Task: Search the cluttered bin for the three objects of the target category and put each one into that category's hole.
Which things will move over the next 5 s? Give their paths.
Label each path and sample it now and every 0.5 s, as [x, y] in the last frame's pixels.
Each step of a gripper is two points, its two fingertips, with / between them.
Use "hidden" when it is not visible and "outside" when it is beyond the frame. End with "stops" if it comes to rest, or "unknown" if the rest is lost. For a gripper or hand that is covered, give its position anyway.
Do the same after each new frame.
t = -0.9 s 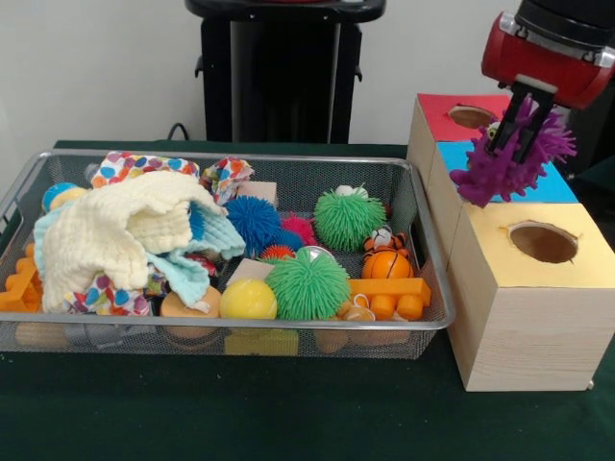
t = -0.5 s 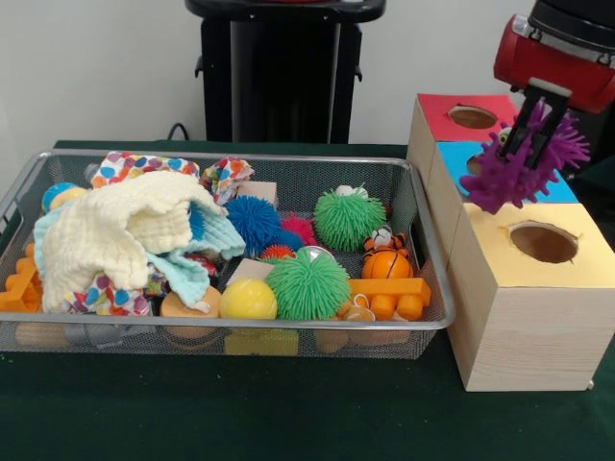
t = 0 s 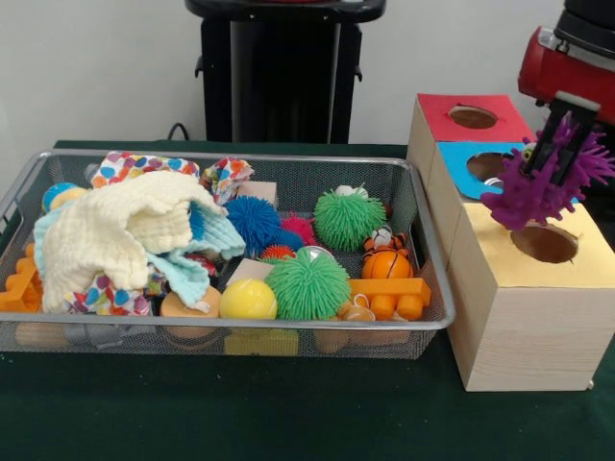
purple spiky rubber toy: [547, 175] [555, 197] [550, 201] [546, 183] [474, 118] [250, 83] [284, 122] [375, 196] [389, 199] stops
gripper: [536, 178]/[536, 178] [546, 200]/[546, 200] [537, 205]/[537, 205] [539, 182]/[539, 182] [410, 77]/[410, 77] [194, 89]/[194, 89] [278, 109]/[266, 107] [353, 103]/[311, 98] [387, 93]/[345, 89] [409, 139]/[369, 137] [426, 175]/[388, 174]

